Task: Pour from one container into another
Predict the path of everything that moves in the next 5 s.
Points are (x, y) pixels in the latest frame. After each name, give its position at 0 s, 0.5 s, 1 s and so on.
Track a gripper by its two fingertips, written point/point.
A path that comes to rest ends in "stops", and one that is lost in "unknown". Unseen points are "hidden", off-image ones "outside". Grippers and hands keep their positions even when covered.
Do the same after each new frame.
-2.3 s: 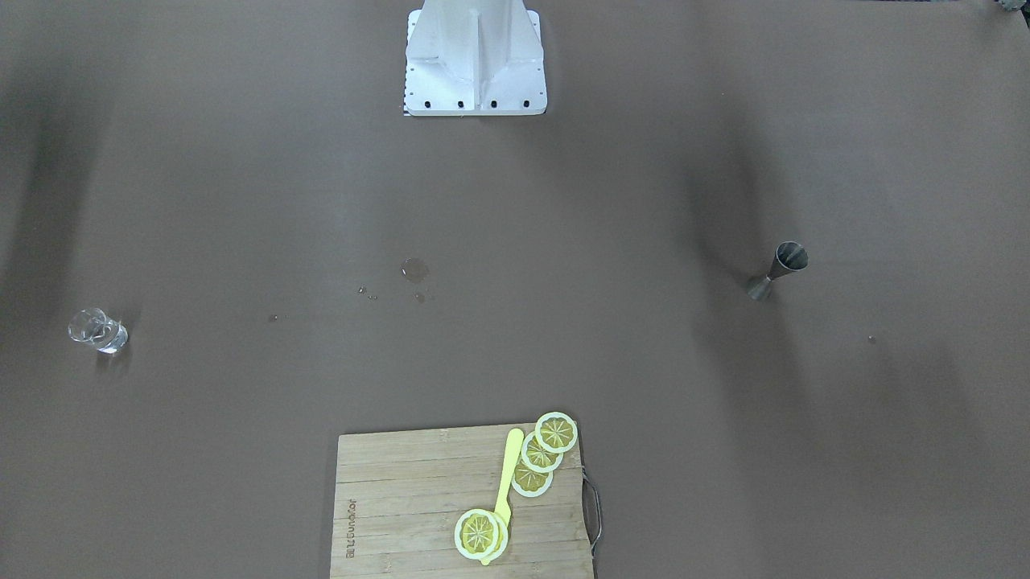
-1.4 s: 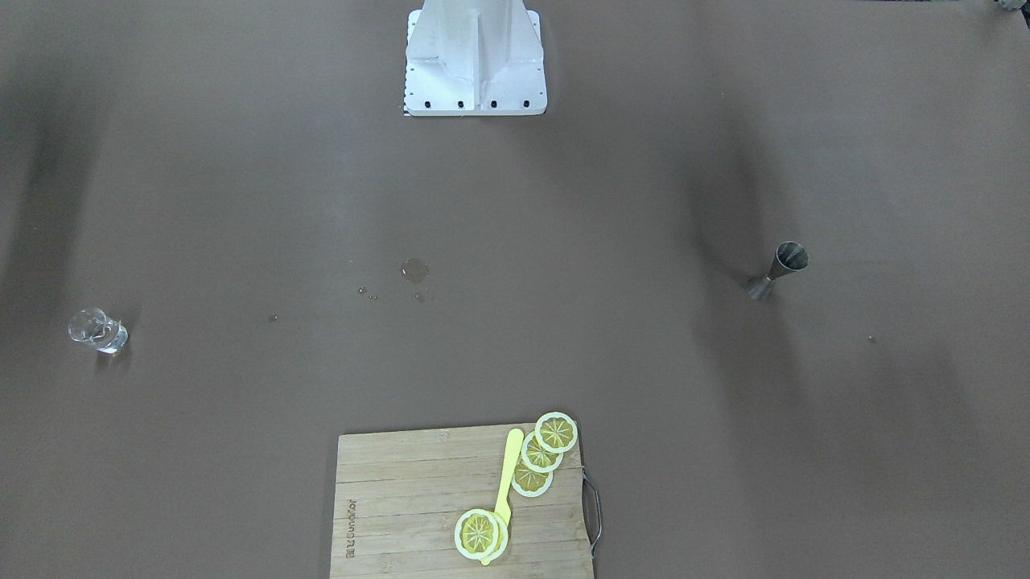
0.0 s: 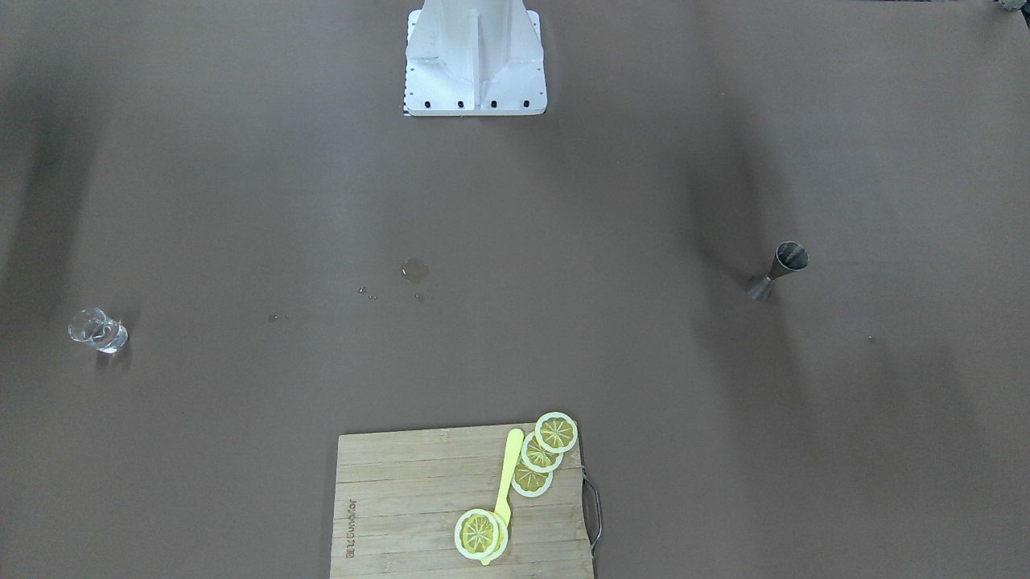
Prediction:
robot's left gripper: outside outside outside outside outside outside/(1013, 212) outside/(978, 214) (1004, 224)/(931, 222) (970, 219)/(898, 217) (934, 223)/(863, 220) (883, 248)/(817, 245)
robot's right gripper: outside outside outside outside outside outside (37, 259)/outside (65, 302)/(1, 345) (79, 300)/(15, 345) (65, 256)/(5, 302) (52, 259)/outside

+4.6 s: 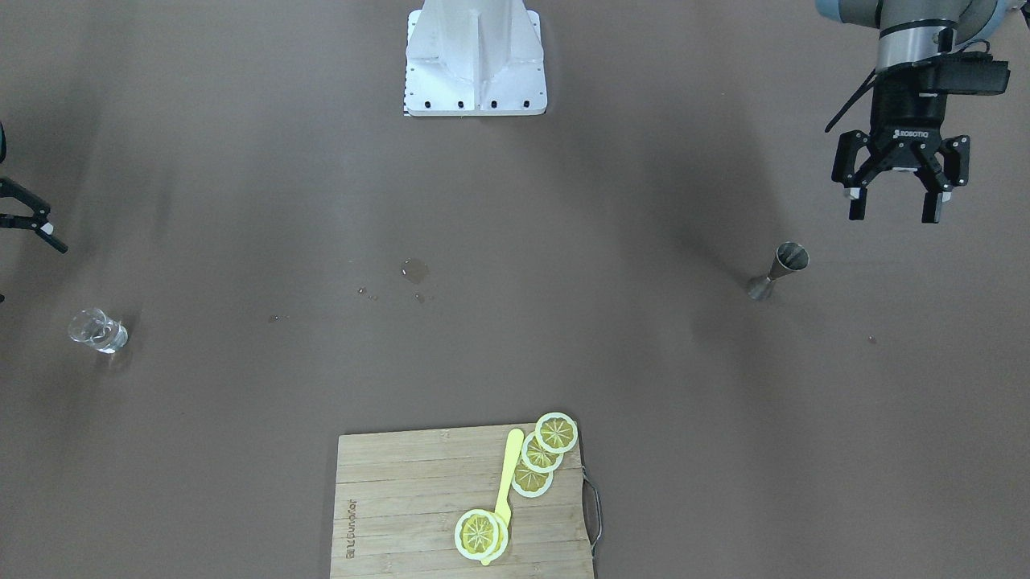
robot's left gripper: (928, 225)/(859, 223) (878, 251)/(813, 248) (847, 268)/(785, 265) (832, 272)/(775, 268) (823, 277)/(767, 274) (817, 285)/(763, 284) (815, 283)/(762, 283) (802, 285)/(752, 284) (796, 289)/(752, 289) (786, 292)/(762, 292) (780, 293)/(768, 293)
robot's right gripper: (63, 253)/(4, 299) (54, 263)/outside (90, 276)/(32, 321) (106, 284)/(51, 328) (113, 301)/(59, 345) (112, 305)/(59, 349) (125, 305)/(74, 348) (132, 306)/(83, 347) (131, 315)/(82, 354) (131, 320)/(85, 356) (128, 326)/(92, 354)

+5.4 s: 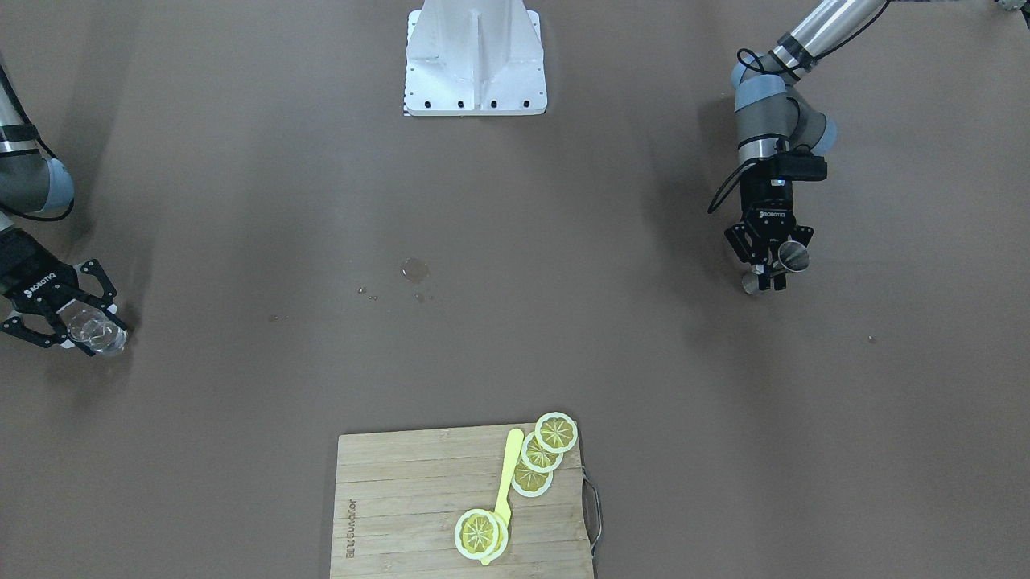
small clear glass cup: (95, 330) (106, 329) (116, 328) (123, 323) (130, 318) (137, 316) (144, 319) (163, 319) (200, 307) (237, 296) (267, 288)
steel double-cone jigger: (776, 267) (772, 259) (767, 252) (738, 239) (708, 227) (669, 217) (612, 218) (559, 241) (518, 268) (478, 295) (450, 305)
robot's left gripper: (779, 291)/(766, 291) (774, 285)/(761, 285) (768, 279)/(756, 278) (757, 271)/(745, 269) (714, 261)/(700, 257) (660, 250)/(647, 245) (603, 245)/(593, 237) (553, 272)/(544, 262) (508, 307)/(502, 295) (476, 330)/(473, 318) (453, 337)/(452, 324)
robot's right gripper: (123, 332)/(95, 354) (127, 330)/(99, 354) (151, 326)/(123, 352) (177, 307)/(150, 337) (164, 303)/(138, 334) (173, 311)/(147, 343) (174, 313)/(148, 345) (196, 316)/(171, 348) (234, 318)/(209, 351) (269, 299)/(248, 332) (300, 274)/(281, 307)

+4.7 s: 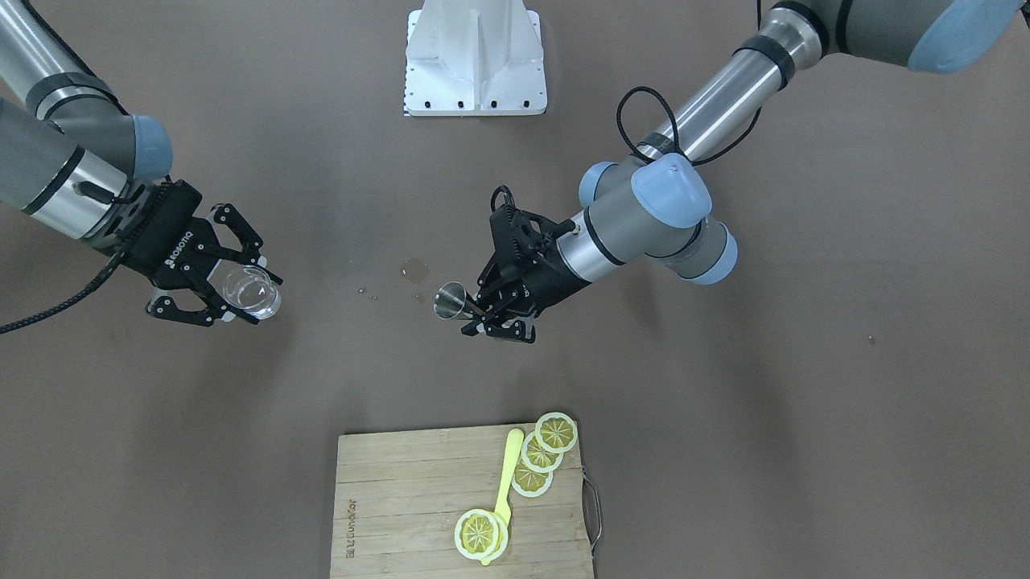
small clear glass cup: (251, 291) (277, 286) (303, 281) (319, 275) (325, 267) (332, 262) (337, 260) (342, 258) stops
steel double-cone jigger: (462, 306) (442, 304) (422, 303) (405, 298) (392, 289) (383, 283) stops
robot's left gripper: (466, 332)/(464, 319) (445, 343)/(444, 330) (427, 336)/(427, 323) (402, 322)/(402, 309) (388, 313)/(387, 301) (383, 308)/(382, 296) stops
robot's right gripper: (280, 286)/(259, 320) (309, 272)/(291, 305) (329, 270)/(313, 303) (345, 275)/(330, 308) (348, 268)/(335, 300) (341, 255)/(329, 287) stops

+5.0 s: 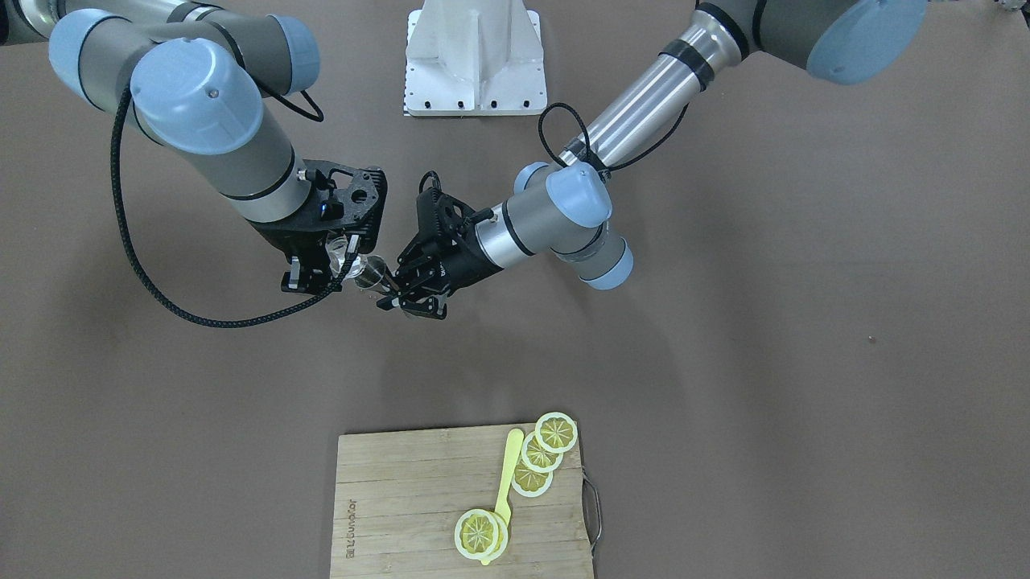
small clear glass cup: (348, 257) (350, 257) (352, 257) (354, 257) (355, 256) (356, 257) (358, 259) (355, 260) (346, 259) (336, 257) (302, 253)
robot's right gripper: (344, 254)/(336, 287) (345, 256)/(338, 289) (344, 251)/(338, 284) (342, 248)/(335, 281) (342, 244)/(337, 278) (339, 245)/(334, 278) (339, 246)/(335, 280) (340, 247)/(336, 280) (337, 245)/(333, 279) (329, 251)/(325, 285) (303, 251)/(296, 284)

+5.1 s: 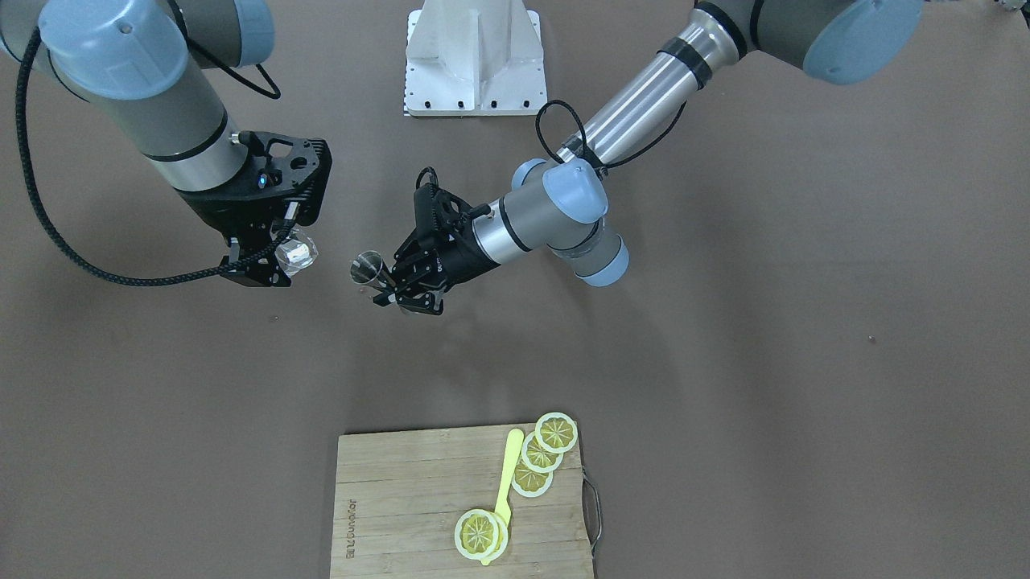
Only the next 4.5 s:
small clear glass cup: (294, 253) (205, 269) (116, 285) (44, 300) (29, 308) (13, 317) (2, 325) (11, 331) (21, 336) (34, 336)
steel double-cone jigger: (378, 275) (402, 271) (425, 267) (459, 257) (527, 230) (596, 202) (661, 180) (716, 178) (761, 181) (780, 195)
robot's left gripper: (376, 302)/(376, 290) (378, 299)/(378, 287) (399, 293)/(399, 282) (448, 283)/(446, 272) (503, 261)/(500, 250) (573, 229)/(568, 219) (645, 209)/(637, 200) (711, 205)/(699, 199) (761, 211)/(747, 207) (782, 226)/(768, 224)
robot's right gripper: (294, 250)/(285, 282) (215, 261)/(198, 294) (136, 281)/(109, 311) (62, 301)/(29, 327) (33, 311)/outside (20, 321)/outside (15, 326)/outside (31, 337)/outside (53, 340)/(19, 361) (64, 340)/(31, 361)

